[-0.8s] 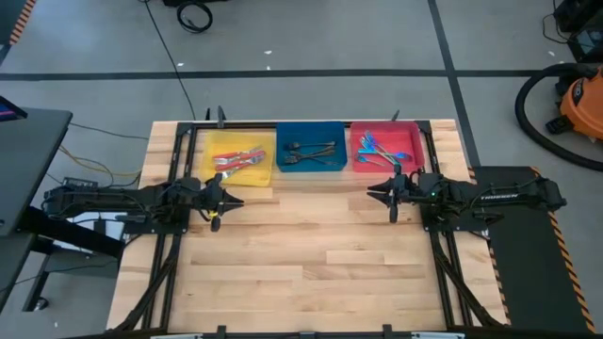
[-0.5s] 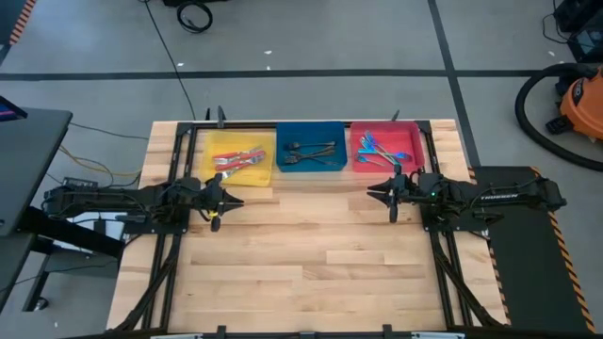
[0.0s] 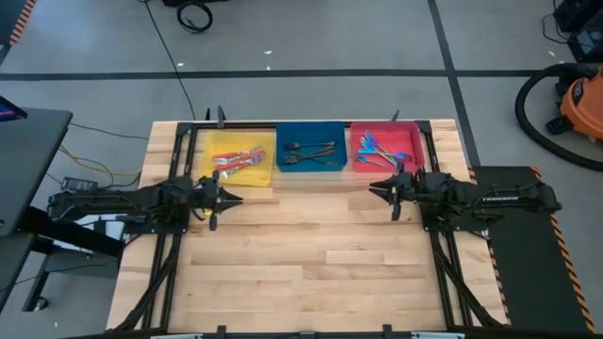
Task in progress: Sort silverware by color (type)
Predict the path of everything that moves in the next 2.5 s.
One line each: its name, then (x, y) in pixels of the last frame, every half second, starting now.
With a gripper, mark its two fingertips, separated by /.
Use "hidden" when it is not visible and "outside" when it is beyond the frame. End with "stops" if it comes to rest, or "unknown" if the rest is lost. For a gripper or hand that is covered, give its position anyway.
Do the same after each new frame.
robot's left gripper: (243, 200)/(243, 202) (236, 191)/(236, 194) (235, 186)/(235, 189) stops
robot's right gripper: (369, 190)/(369, 186) (377, 178)/(378, 174) stops

